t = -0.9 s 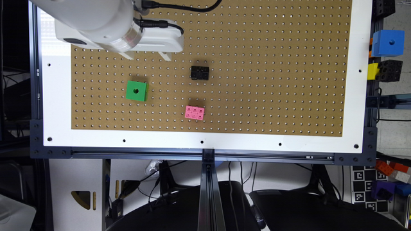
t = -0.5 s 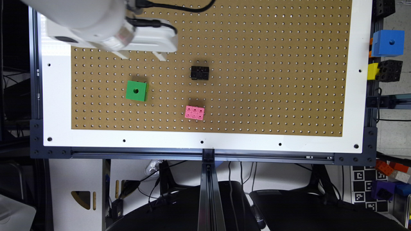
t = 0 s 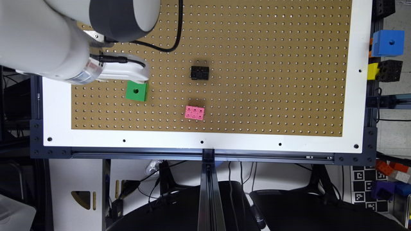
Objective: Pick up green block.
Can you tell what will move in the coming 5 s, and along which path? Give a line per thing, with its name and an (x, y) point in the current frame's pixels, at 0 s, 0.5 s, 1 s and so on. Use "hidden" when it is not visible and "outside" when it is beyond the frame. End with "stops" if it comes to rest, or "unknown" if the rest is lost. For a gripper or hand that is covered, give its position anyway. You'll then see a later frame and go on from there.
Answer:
gripper: (120, 78) (111, 73) (119, 74) (128, 79) (133, 84) (135, 85) (136, 88) (136, 90) (138, 93) stops

